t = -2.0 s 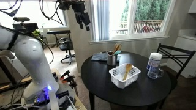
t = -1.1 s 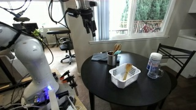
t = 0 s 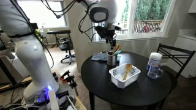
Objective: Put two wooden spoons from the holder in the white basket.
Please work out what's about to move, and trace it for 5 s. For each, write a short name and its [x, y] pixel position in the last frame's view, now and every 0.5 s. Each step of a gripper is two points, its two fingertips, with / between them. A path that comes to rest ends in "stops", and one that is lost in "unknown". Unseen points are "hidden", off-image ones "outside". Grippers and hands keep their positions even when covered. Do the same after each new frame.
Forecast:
gripper: [111, 49]/[107, 44] [117, 47]/[112, 42] [118, 46]/[113, 41] [118, 46]/[114, 41] [121, 50]/[117, 45] [122, 50]/[117, 46] [123, 48]/[117, 46] [124, 49]/[117, 46] [125, 49]/[118, 46] [124, 48]/[117, 46] [123, 48]/[117, 46]

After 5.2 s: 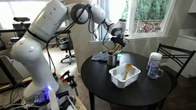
wooden spoon: [114, 52] [114, 52] [114, 52] [114, 52] [115, 52] [115, 49] [116, 44] [118, 40] [118, 38] [116, 40] [117, 43]
teal spatula: [114, 56] [114, 56] [114, 56] [114, 56] [113, 56] [112, 55] [111, 55] [111, 55] [111, 55] [110, 56] [110, 56]
gripper: [121, 49]/[115, 46] [120, 47]/[114, 45] [120, 47]/[114, 44] [120, 47]/[117, 46] [119, 47]/[118, 46] [118, 45]/[117, 45] [121, 36]/[120, 36] [121, 33]/[120, 33] [121, 30]/[121, 30] [120, 30]/[119, 30] [121, 31]/[120, 32]

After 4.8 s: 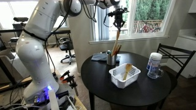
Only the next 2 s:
wooden spoon: [116, 42] [118, 45] [117, 54] [120, 60] [123, 61]
gripper: [120, 31]/[119, 32] [121, 33]/[120, 33] [121, 43]/[120, 44] [124, 48]/[123, 48] [126, 50]/[125, 50]

